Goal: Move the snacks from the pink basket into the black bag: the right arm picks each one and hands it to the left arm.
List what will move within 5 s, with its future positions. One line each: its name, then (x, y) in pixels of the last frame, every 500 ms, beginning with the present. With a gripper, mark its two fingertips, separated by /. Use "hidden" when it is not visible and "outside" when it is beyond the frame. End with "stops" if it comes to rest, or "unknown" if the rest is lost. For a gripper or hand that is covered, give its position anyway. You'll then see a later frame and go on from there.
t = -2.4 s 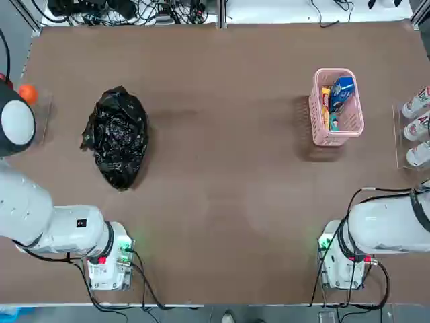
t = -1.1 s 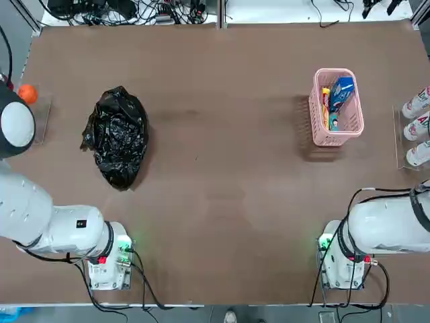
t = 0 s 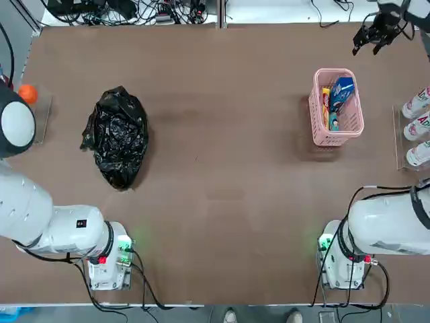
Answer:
right gripper: (354, 55)/(374, 54) (348, 68)/(368, 68) (343, 76)/(362, 76) (339, 79)/(357, 78) (337, 80)/(356, 79) (338, 82)/(357, 82) (338, 84)/(357, 84) (338, 86)/(356, 86) (337, 87)/(355, 88) stops

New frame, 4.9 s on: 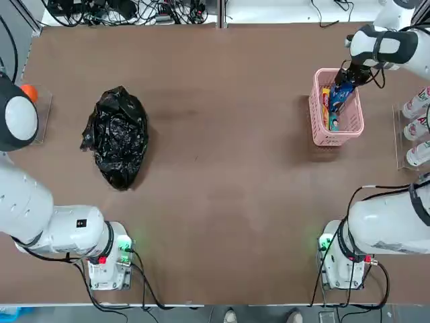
blue cookie box: (341, 94) (341, 94) (341, 93) (341, 93) (344, 89) (348, 80) (348, 71) (327, 67) (298, 61) (264, 59) (236, 57)
left gripper: outside outside outside outside outside outside outside (91, 25)/(102, 15) (103, 26)/(114, 14) (120, 30)/(130, 17) (142, 34)/(153, 20)
right gripper: (337, 88)/(352, 90) (338, 87)/(353, 88) (339, 85)/(354, 86) (340, 83)/(355, 85) (345, 76)/(359, 77) (350, 66)/(364, 67) (350, 55)/(365, 57) (331, 50)/(346, 54) (305, 43)/(320, 51) (272, 41)/(284, 55) (245, 40)/(257, 56)

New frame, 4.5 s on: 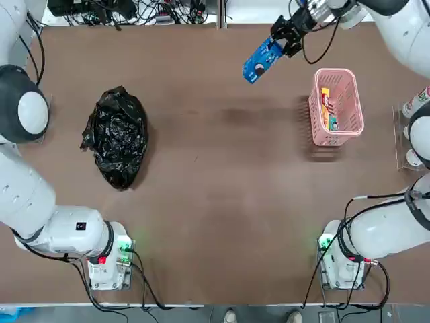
blue cookie box: (264, 59) (236, 57) (215, 54) (201, 53) (196, 53) (195, 53) (195, 53) (191, 53) (171, 52) (145, 59) (127, 83)
left gripper: (120, 30)/(130, 17) (142, 34)/(153, 20) (170, 39)/(177, 22) (183, 47)/(190, 28) (189, 62)/(194, 42) (191, 65)/(194, 49) (190, 66)/(193, 50) (187, 65)/(189, 50) (167, 65)/(171, 50) (141, 71)/(145, 56) (122, 94)/(126, 80)
right gripper: (272, 41)/(284, 55) (245, 40)/(257, 56) (225, 39)/(234, 57) (211, 38)/(220, 58) (205, 38)/(214, 58) (204, 38)/(214, 58) (203, 38)/(213, 58) (198, 34)/(209, 62) (200, 32)/(211, 60) (218, 32)/(231, 53) (246, 35)/(262, 47)

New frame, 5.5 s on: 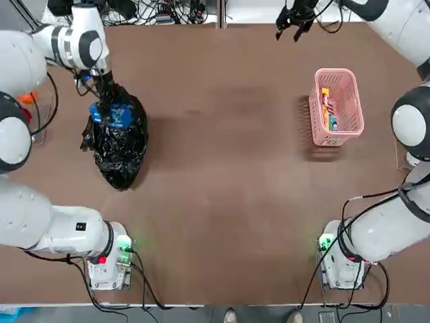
blue cookie box: (112, 114) (110, 120) (114, 123) (120, 131) (123, 133) stops
left gripper: (106, 124)/(110, 112) (105, 129)/(110, 116) (109, 130)/(115, 117) (108, 133)/(121, 119) (107, 121)/(122, 108) (104, 94)/(116, 76) (96, 67)/(109, 48) (89, 46)/(104, 28) (85, 39)/(108, 29) (80, 32)/(106, 28) (73, 26)/(101, 23)
right gripper: (277, 39)/(295, 41) (302, 37)/(322, 35) (315, 45)/(335, 44) (324, 61)/(344, 60) (328, 75)/(349, 75) (329, 85)/(349, 85) (329, 91)/(348, 92) (327, 96)/(347, 97) (324, 103)/(344, 103) (322, 106)/(340, 107) (321, 108)/(338, 109)

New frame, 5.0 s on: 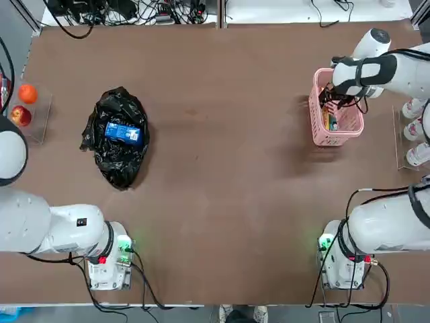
yellow snack box: (325, 109) (325, 109) (325, 109) (325, 109) (326, 109) (327, 108) (327, 108) (328, 107) (329, 106) (330, 103) (335, 96)
right gripper: (321, 108)/(338, 109) (320, 108)/(336, 111) (321, 107)/(335, 112) (321, 107)/(334, 112) (322, 108)/(333, 112) (323, 108)/(331, 112) (323, 109)/(331, 111) (323, 109)/(331, 110) (324, 106)/(332, 105) (326, 98)/(334, 95) (331, 89)/(338, 86)

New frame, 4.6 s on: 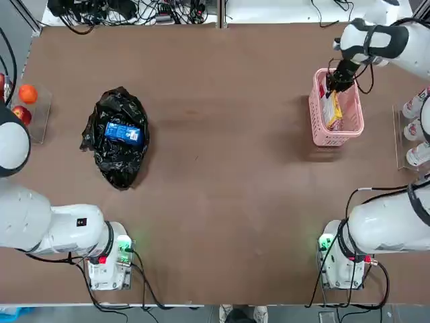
yellow snack box: (331, 102) (336, 94) (342, 86) (326, 83) (301, 80) (277, 76) (256, 70) (240, 67) (223, 68) (206, 67) (196, 71)
left gripper: (74, 25)/(102, 22) (82, 26)/(107, 22) (91, 28)/(113, 22) (116, 38)/(136, 30) (131, 42)/(149, 29) (146, 46)/(162, 29) (155, 44)/(168, 24) (150, 47)/(166, 26) (149, 51)/(165, 28) (156, 58)/(167, 33) (159, 78)/(167, 51)
right gripper: (327, 96)/(334, 94) (332, 87)/(339, 84) (338, 79)/(345, 75) (324, 74)/(332, 71) (302, 69)/(309, 68) (280, 63)/(286, 66) (260, 59)/(265, 63) (244, 57)/(248, 62) (228, 58)/(231, 64) (213, 59)/(215, 66) (202, 64)/(204, 71)

